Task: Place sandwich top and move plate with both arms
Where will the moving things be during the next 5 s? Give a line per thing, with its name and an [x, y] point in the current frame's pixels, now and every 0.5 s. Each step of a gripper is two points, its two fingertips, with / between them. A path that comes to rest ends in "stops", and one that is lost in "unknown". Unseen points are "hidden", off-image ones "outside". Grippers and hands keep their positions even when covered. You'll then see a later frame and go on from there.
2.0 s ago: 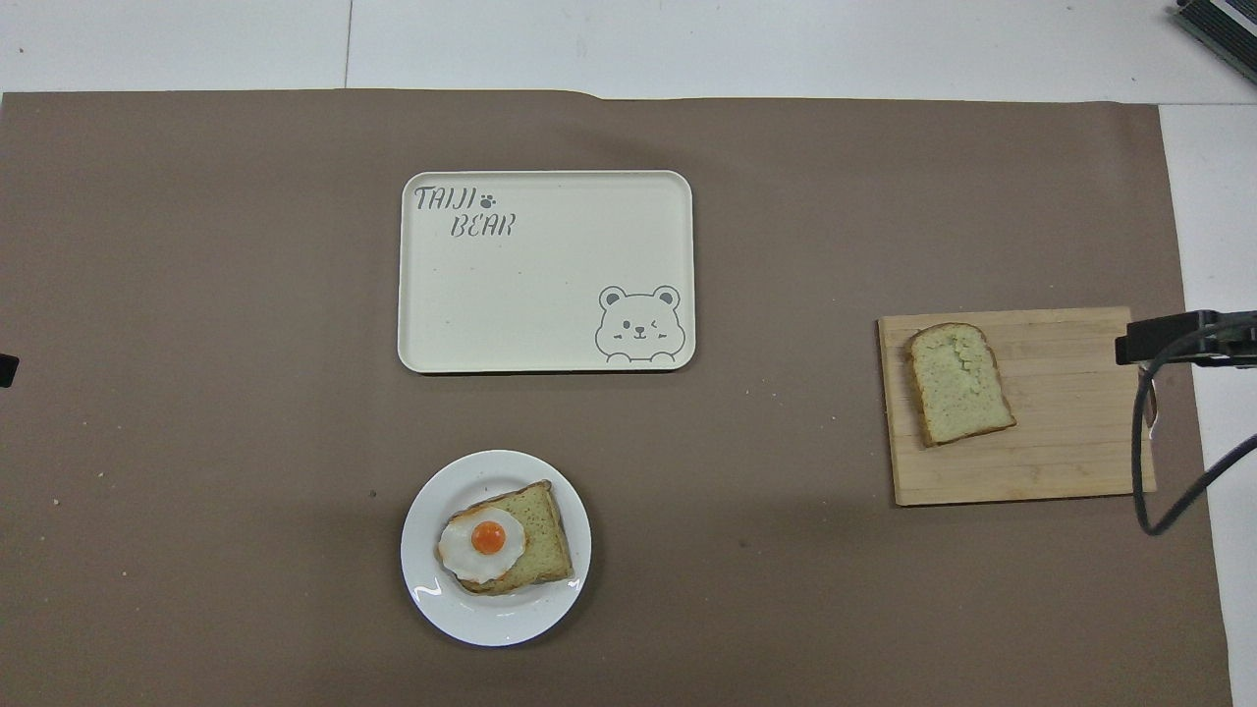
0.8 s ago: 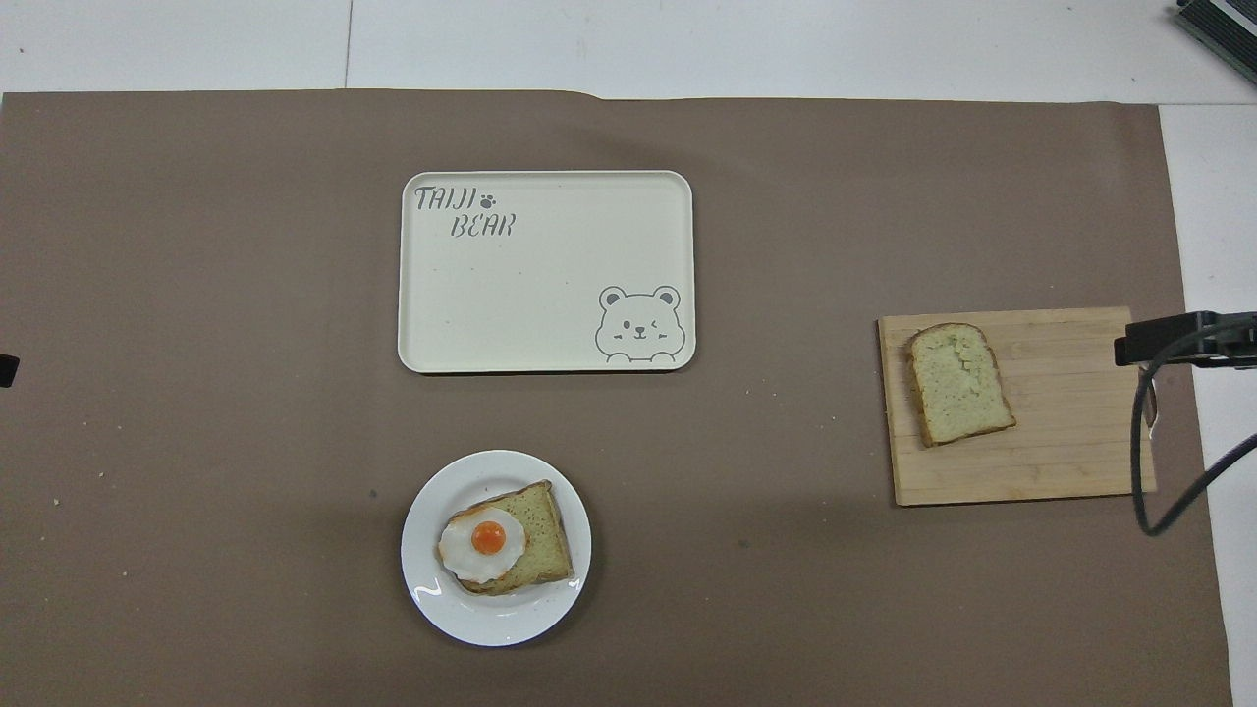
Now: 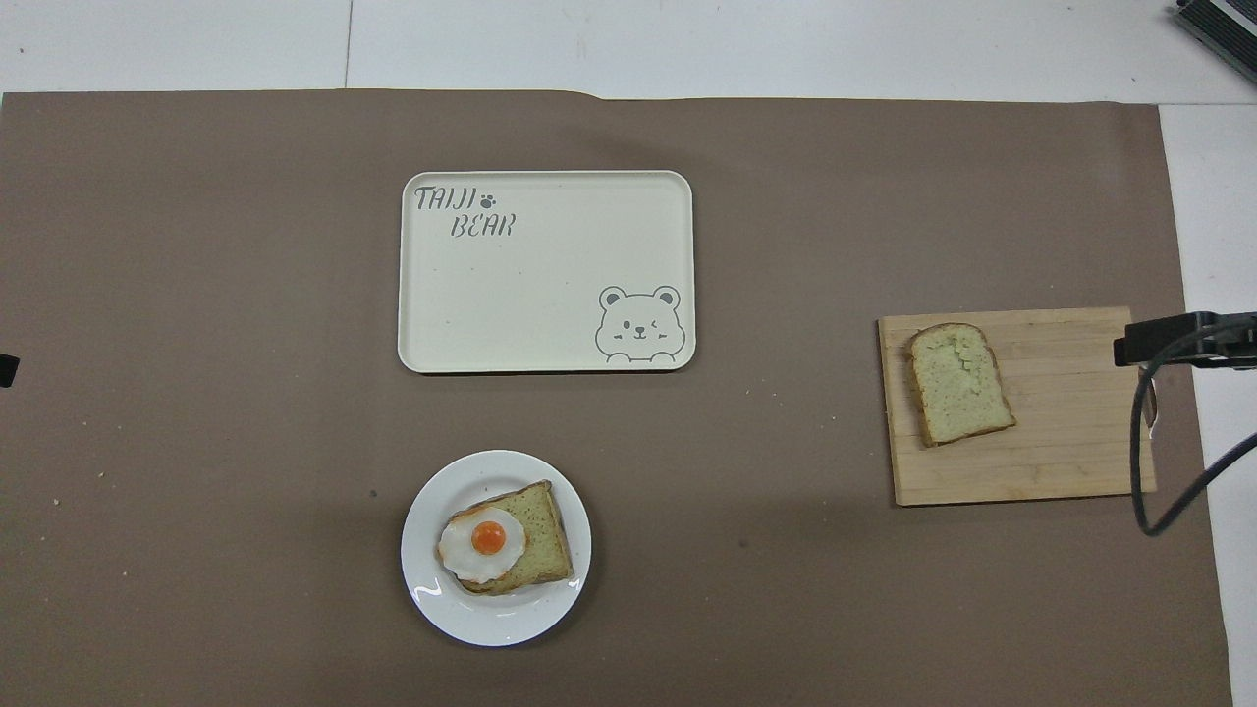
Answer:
robot's right gripper: [1238, 356]/[1124, 353] [1238, 357]/[1125, 353] [1240, 357]/[1127, 353] [1241, 357]/[1128, 353] [1242, 357]/[1129, 353] [1242, 358]/[1129, 354] [1221, 315]/[1113, 322] [1104, 252]/[1018, 268] [1035, 281]/[966, 303] [1015, 329]/[959, 353] [1006, 350]/[958, 371]

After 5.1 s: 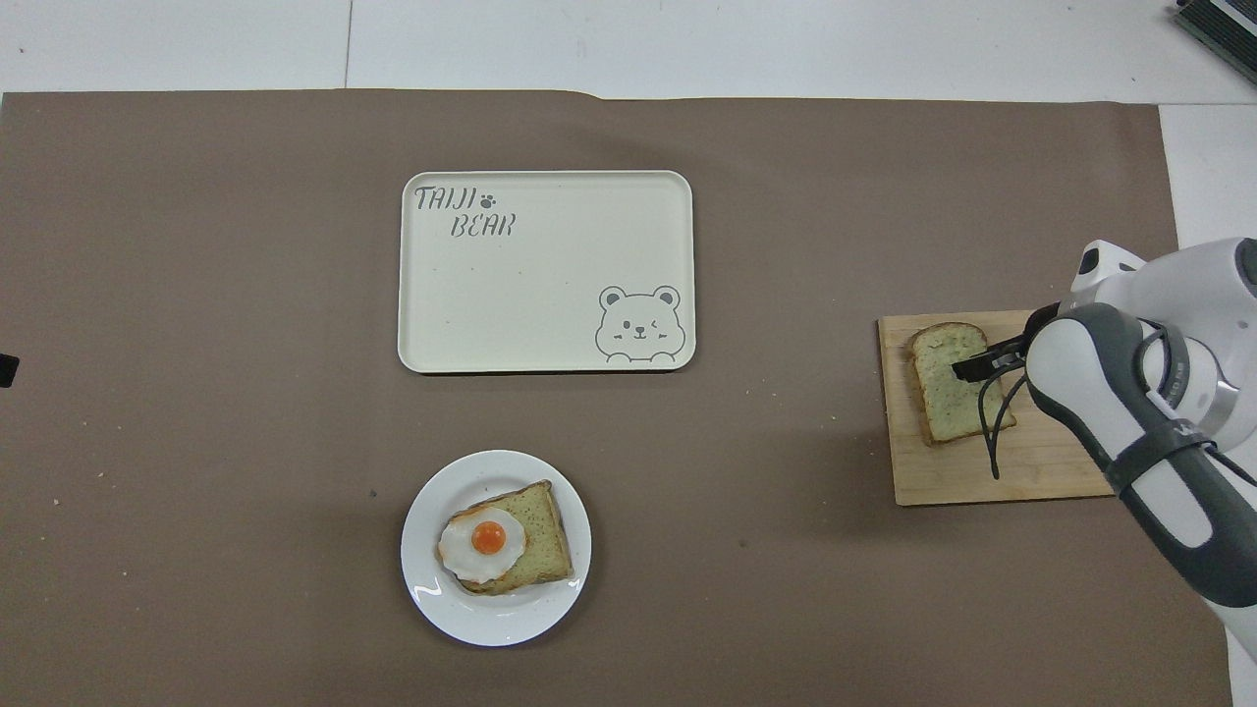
plain bread slice: [958, 383] [958, 381] [959, 368] [960, 346] [869, 330] [736, 355] [627, 415] [546, 478] [507, 510] [496, 522] [502, 514]
robot's right gripper: [1001, 351]/[959, 370] [985, 357]/[969, 362] [981, 352]/[974, 354] [995, 322]/[988, 325] [918, 303]/[909, 305] [762, 338]/[752, 339] [663, 393]/[654, 395] [589, 457]/[579, 459] [545, 489]/[536, 491] [531, 500]/[522, 503] [560, 477]/[528, 488]

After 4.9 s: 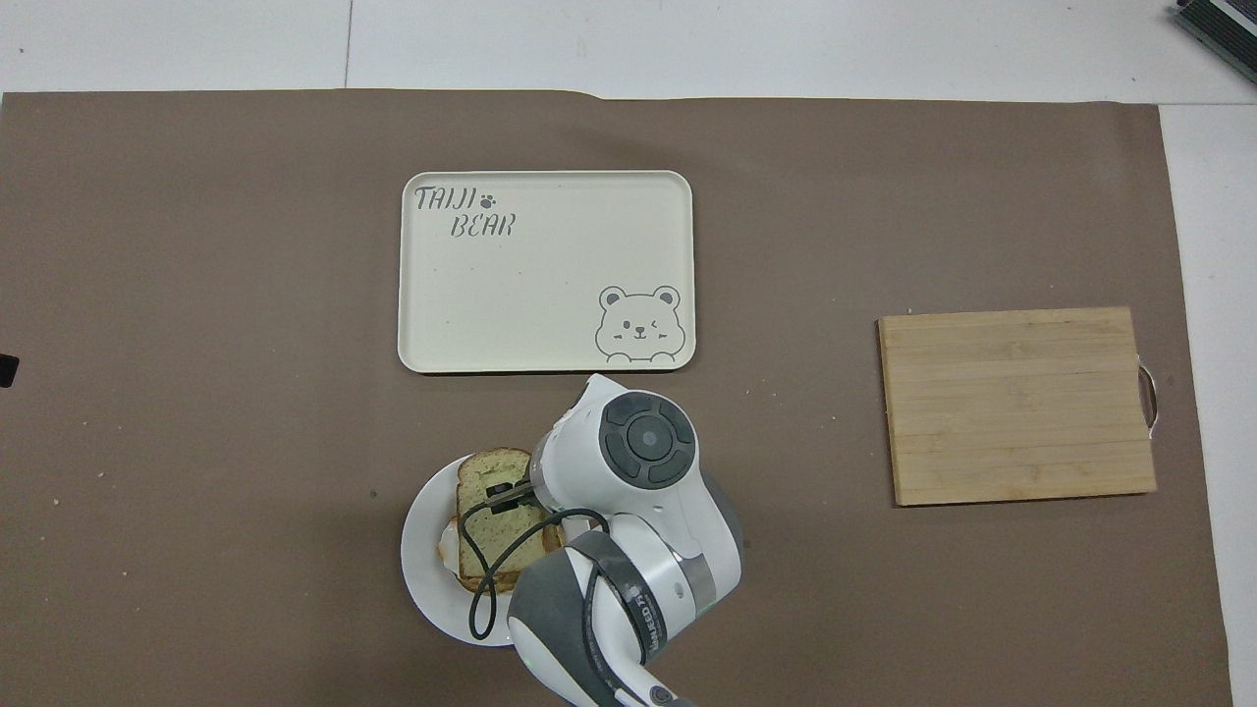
robot's right gripper: [544, 488]/[525, 493] [612, 425]/[543, 447] [702, 345]/[627, 364] [843, 295]/[765, 301] [936, 264]/[846, 273] [1064, 283]/[958, 285] [1200, 313]/[1083, 301] [1246, 333]/[1125, 324] outside/[1143, 330] [1252, 358]/[1134, 359] [1249, 374]/[1131, 376]

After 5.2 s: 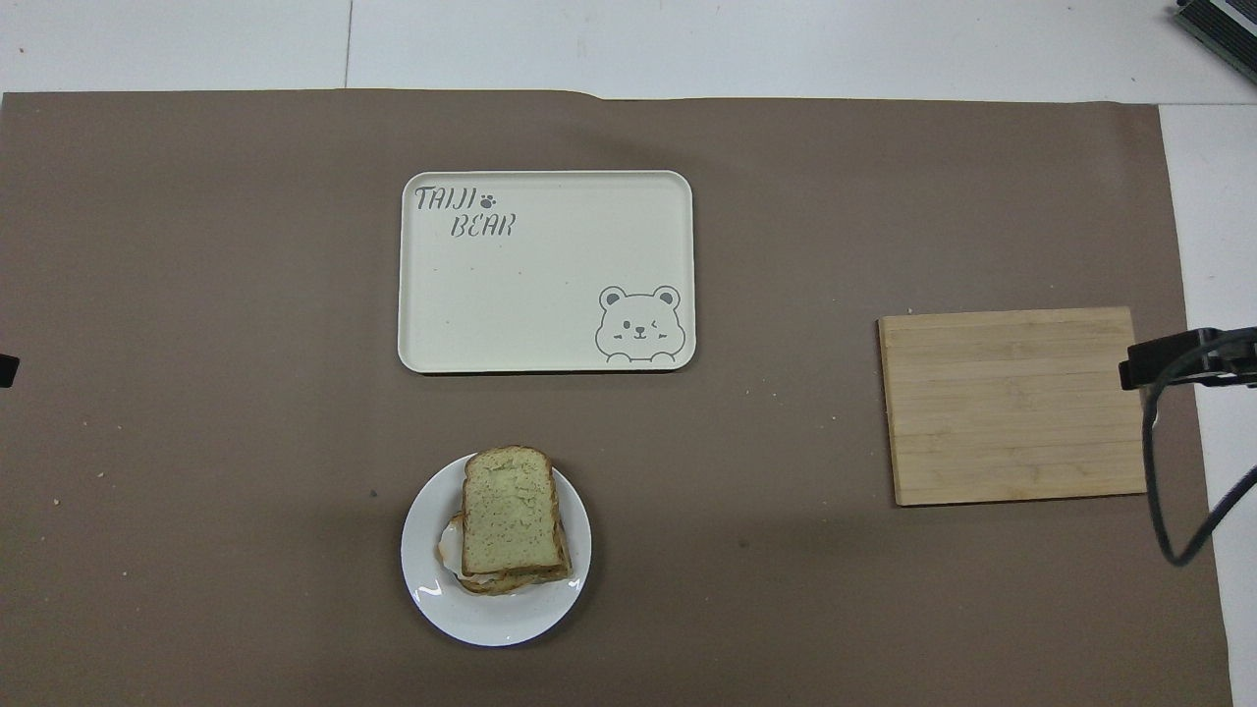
plain bread slice: [511, 511] [511, 511] [511, 511] [511, 511] [511, 511] [512, 511] [513, 506] [491, 442] [482, 330] [522, 249] [556, 238]
round white plate: [495, 548] [495, 548] [495, 548] [495, 548] [495, 548] [496, 548] [497, 545] [478, 485] [472, 375] [512, 293] [546, 280]
bread slice with fried egg: [507, 538] [507, 538] [507, 538] [507, 538] [507, 538] [508, 538] [508, 535] [488, 474] [482, 364] [522, 283] [555, 270]
robot's left gripper: [4, 371]/outside [35, 373]/outside [211, 457]/[140, 436] [342, 494]/[299, 479] [393, 530]/[364, 520] [428, 534]/[410, 532] [430, 545]/[429, 545] [399, 508]/[398, 508] [373, 378]/[372, 378] [451, 292]/[449, 293] [477, 289]/[476, 290]

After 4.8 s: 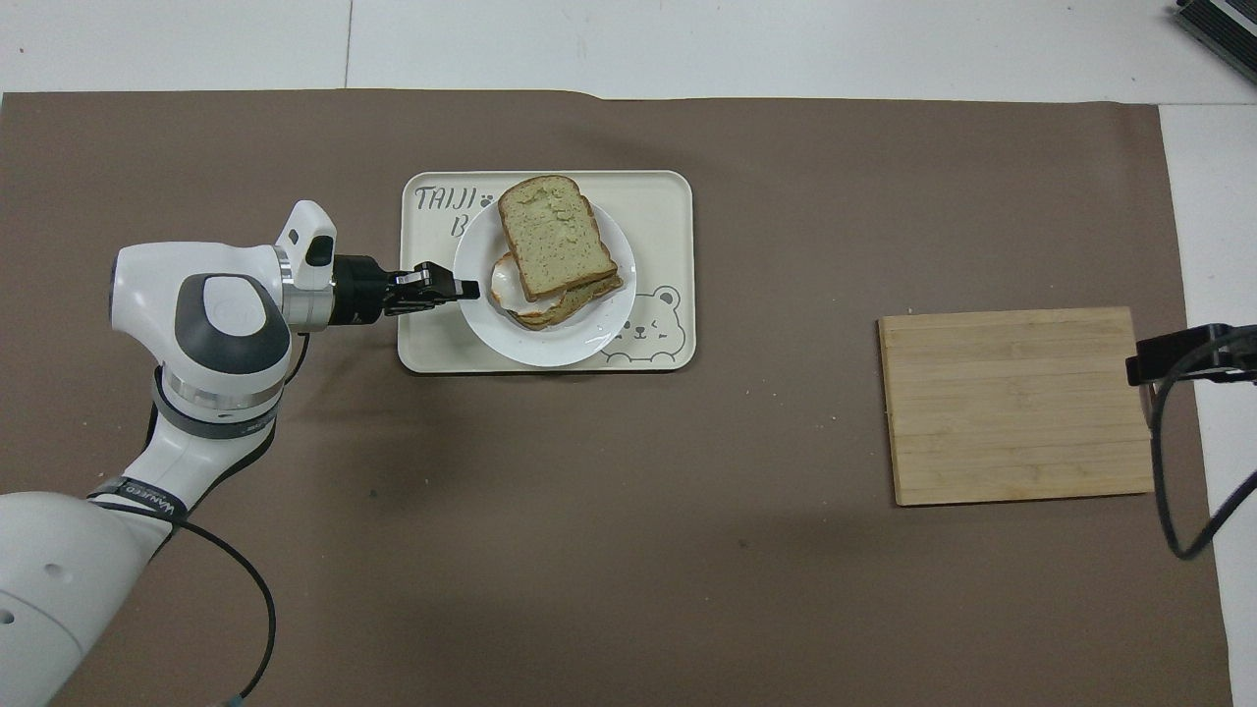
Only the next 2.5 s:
robot's left gripper: [475, 289]/[474, 290] [481, 289]/[479, 290] [446, 240]/[405, 244] [281, 262]/[206, 243] [124, 339]/[23, 307] [63, 348]/outside

